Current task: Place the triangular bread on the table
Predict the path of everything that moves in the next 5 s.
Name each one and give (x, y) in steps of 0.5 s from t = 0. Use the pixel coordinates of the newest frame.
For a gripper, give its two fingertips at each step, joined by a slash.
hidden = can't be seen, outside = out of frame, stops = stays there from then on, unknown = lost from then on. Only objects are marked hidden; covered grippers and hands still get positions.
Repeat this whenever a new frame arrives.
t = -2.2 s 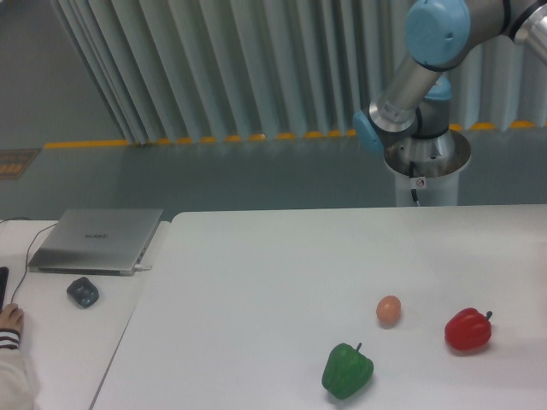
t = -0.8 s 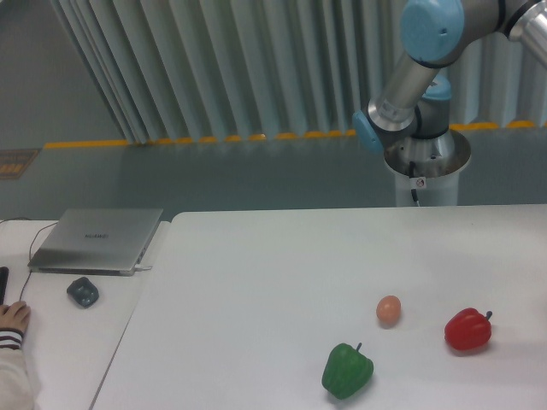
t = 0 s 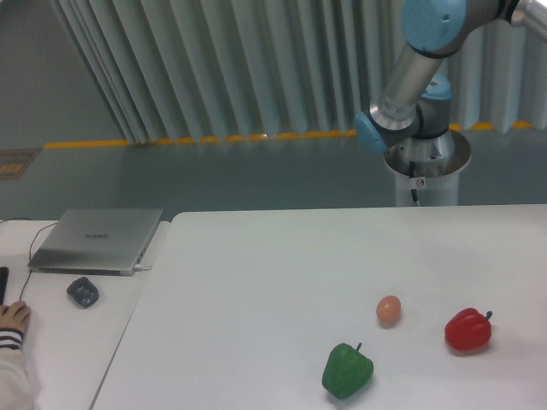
triangular bread: hidden hidden (505, 348) (505, 357) (504, 369) (482, 370) (486, 370) stops
gripper: outside outside (510, 327)/(500, 322) (511, 345)/(501, 341) (516, 354)/(505, 350) outside/(490, 340) outside/(504, 333) outside/(545, 315) outside outside outside

